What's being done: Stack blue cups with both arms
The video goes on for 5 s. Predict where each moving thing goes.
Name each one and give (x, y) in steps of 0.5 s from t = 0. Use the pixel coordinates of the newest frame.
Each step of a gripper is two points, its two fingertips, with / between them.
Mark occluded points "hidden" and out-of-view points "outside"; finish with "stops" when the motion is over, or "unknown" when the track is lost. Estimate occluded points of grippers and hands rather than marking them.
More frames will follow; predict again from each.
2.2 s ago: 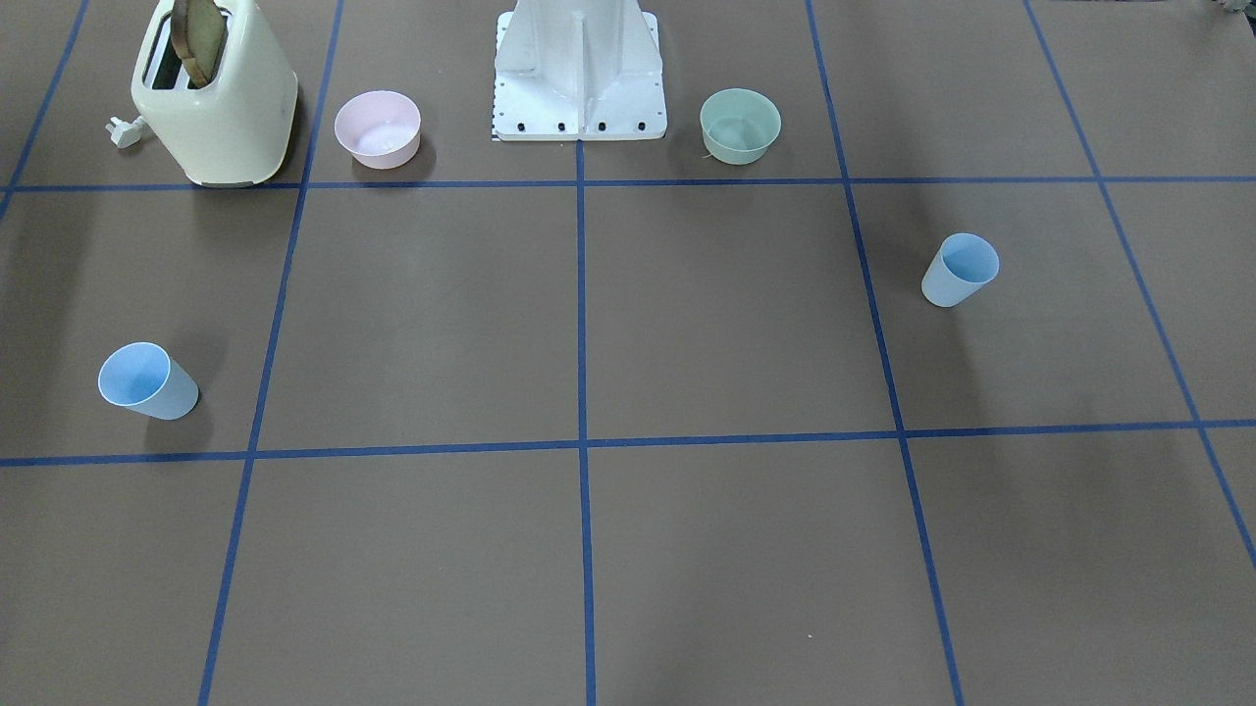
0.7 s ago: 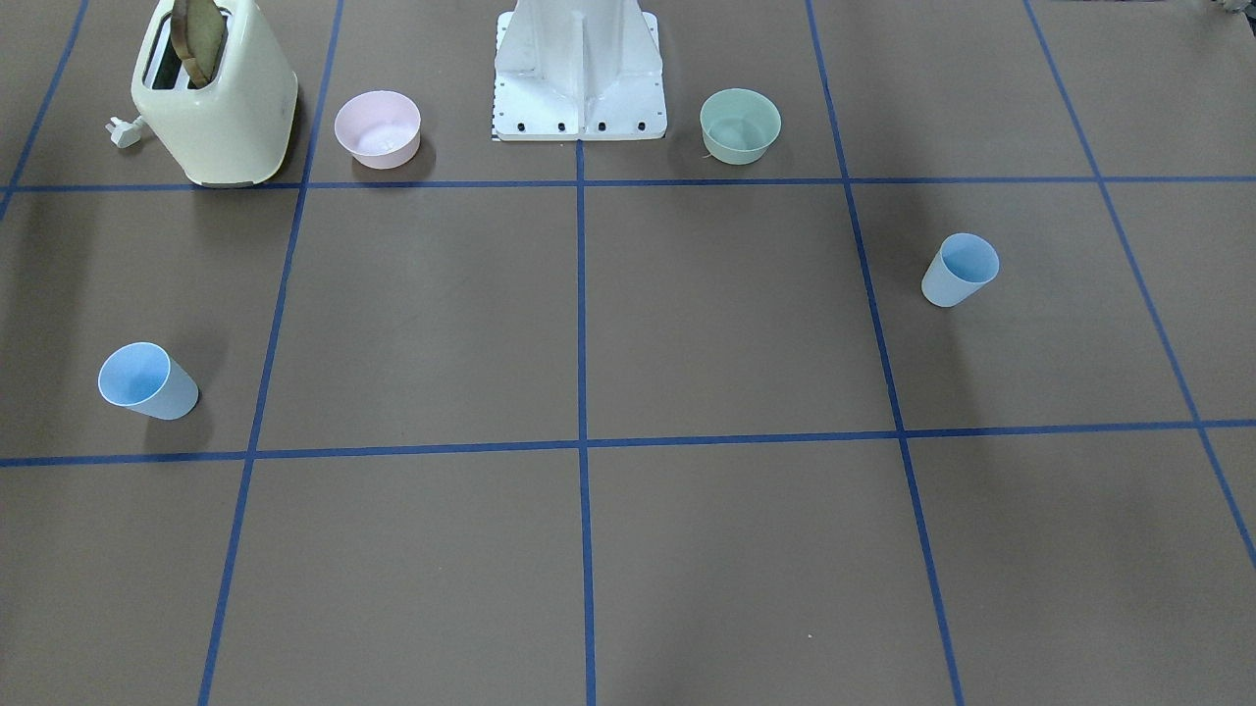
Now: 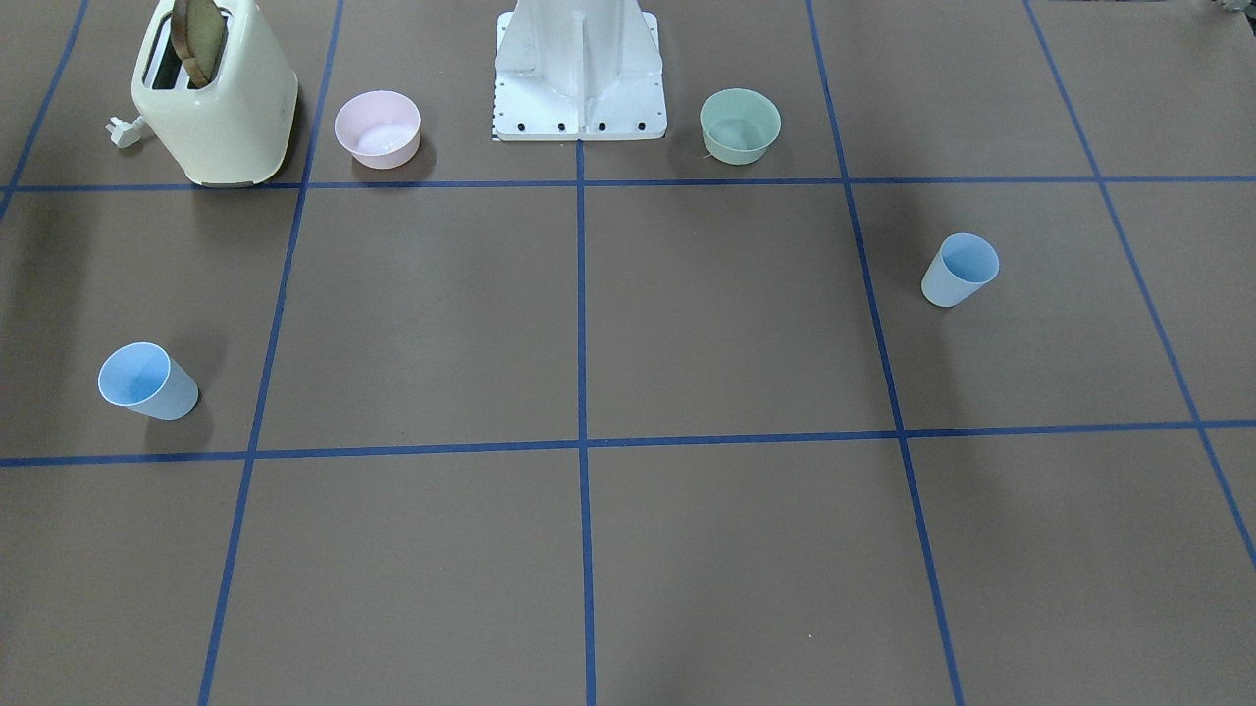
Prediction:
light blue cup: (960, 269) (960, 269) (960, 269) (960, 268) (960, 265) (881, 276) (765, 291) (649, 307) (607, 310) (594, 307) (580, 305)
robot's left gripper: outside (1234, 300)/(1165, 282) (1097, 294)/(1030, 278) (1048, 280)/(986, 262) (1009, 276)/(991, 270) (974, 265)/(973, 264) (872, 308)/(871, 308) (688, 318)/(686, 318) (615, 311)/(614, 311) (605, 309)/(603, 309) (636, 315)/(592, 309)

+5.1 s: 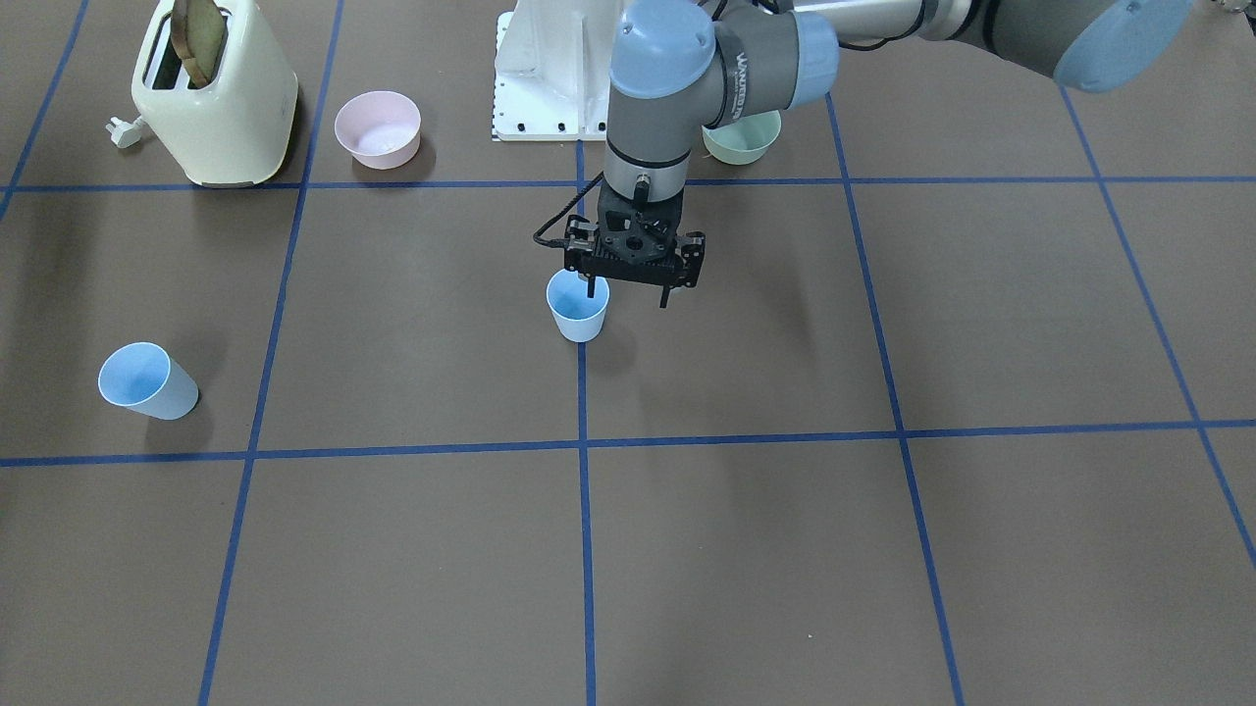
light blue cup: (149, 380) (149, 380) (149, 380) (149, 380) (149, 380) (149, 380) (155, 376) (177, 378) (257, 377) (386, 359) (462, 324)
robot's left gripper: (656, 311)/(598, 303) (896, 315)/(806, 296) outside/(1208, 294) outside outside outside outside outside outside outside outside
robot's right gripper: outside outside outside (67, 304)/outside (111, 349)/(26, 369) (117, 372)/(56, 386) (126, 371)/(88, 380) (120, 378)/(118, 379) (213, 382)/(211, 383) (414, 322)/(412, 323) (533, 266)/(531, 266)

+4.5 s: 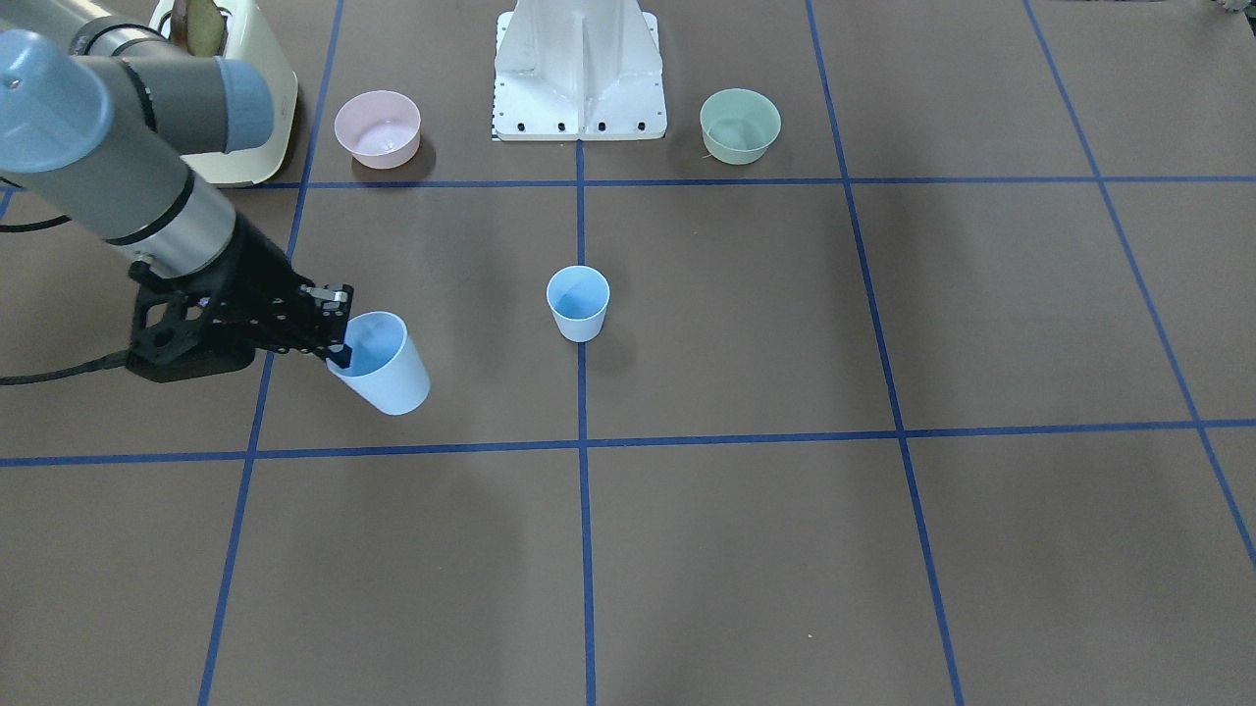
light blue cup: (379, 363) (454, 327) (530, 292) (582, 271) (579, 284) (578, 291) stops
robot's right gripper: (397, 331)/(395, 331) (529, 269)/(526, 269) (546, 254)/(544, 254) (543, 261)/(541, 260) (540, 270)/(532, 270) (558, 283)/(488, 281) (388, 363)/(297, 372) (62, 405)/outside outside outside outside

